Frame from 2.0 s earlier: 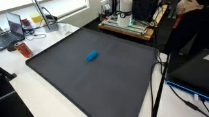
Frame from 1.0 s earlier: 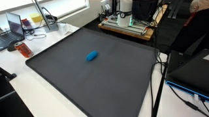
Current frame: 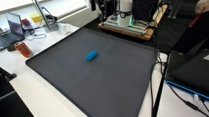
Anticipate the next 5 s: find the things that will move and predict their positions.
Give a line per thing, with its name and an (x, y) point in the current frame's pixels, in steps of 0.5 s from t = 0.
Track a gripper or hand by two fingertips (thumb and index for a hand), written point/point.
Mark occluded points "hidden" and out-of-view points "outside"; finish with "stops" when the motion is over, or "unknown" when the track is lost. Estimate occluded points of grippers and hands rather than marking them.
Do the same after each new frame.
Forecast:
gripper: (93, 11)/(103, 21) (92, 19)/(98, 33) (92, 27)/(96, 42) (92, 29)/(97, 44) (93, 35)/(95, 50) (95, 44)/(94, 58) (95, 47)/(92, 61) (93, 43)/(92, 57) (85, 39)/(88, 53) (78, 32)/(83, 44) (74, 26)/(81, 34)

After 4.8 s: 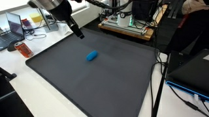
human hand: outside outside (176, 1)/(174, 4) (172, 1)/(170, 8) (169, 2)/(169, 9) outside outside outside outside outside outside
gripper: (75, 27)/(82, 38) (72, 25)/(80, 31) (70, 27)/(79, 28) (71, 30)/(80, 29) (72, 33)/(81, 29) (74, 36)/(83, 32) (79, 37)/(88, 35) (84, 36)/(95, 35) (88, 36)/(99, 36) (91, 36)/(102, 37) (96, 38)/(106, 40)

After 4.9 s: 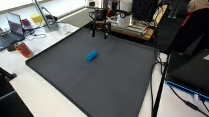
gripper: (94, 37)/(105, 39) (100, 41)/(109, 44) (100, 43)/(109, 46) (99, 42)/(108, 46) (100, 43)/(109, 47) (97, 42)/(105, 46) (91, 38)/(99, 43) (89, 39)/(97, 43) (89, 42)/(97, 46) (89, 47)/(97, 52) (89, 50)/(97, 55)

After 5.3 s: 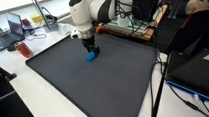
blue modeling clay: (92, 56) (92, 56) (92, 56) (92, 56) (93, 55) (96, 49) (98, 39) (99, 26) hidden hidden hidden
gripper: (90, 52)/(97, 56) (91, 53)/(96, 57) (91, 54)/(95, 57) (92, 55)/(94, 56) (93, 54)/(95, 55) (97, 49)/(98, 49) (99, 39)/(101, 39) (99, 25)/(101, 25) outside outside outside

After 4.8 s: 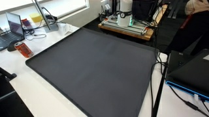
gripper: outside outside outside outside outside outside outside outside outside (61, 3)/(67, 9) (66, 16)/(72, 22)

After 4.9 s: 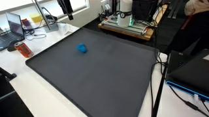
human hand: outside outside outside outside outside (196, 3)/(189, 12) (188, 9)/(179, 19) (181, 16)/(173, 25) (178, 20)/(171, 29) (176, 21)/(170, 30) (174, 20)/(169, 29)
gripper: (65, 14)/(71, 20) (70, 23)/(76, 29) (72, 25)/(77, 31) (72, 29)/(77, 35) (72, 33)/(77, 38) (70, 32)/(76, 35) (67, 31)/(73, 32) (63, 33)/(69, 31) (65, 36)/(70, 33) (67, 37)/(72, 33) (67, 39)/(71, 34)

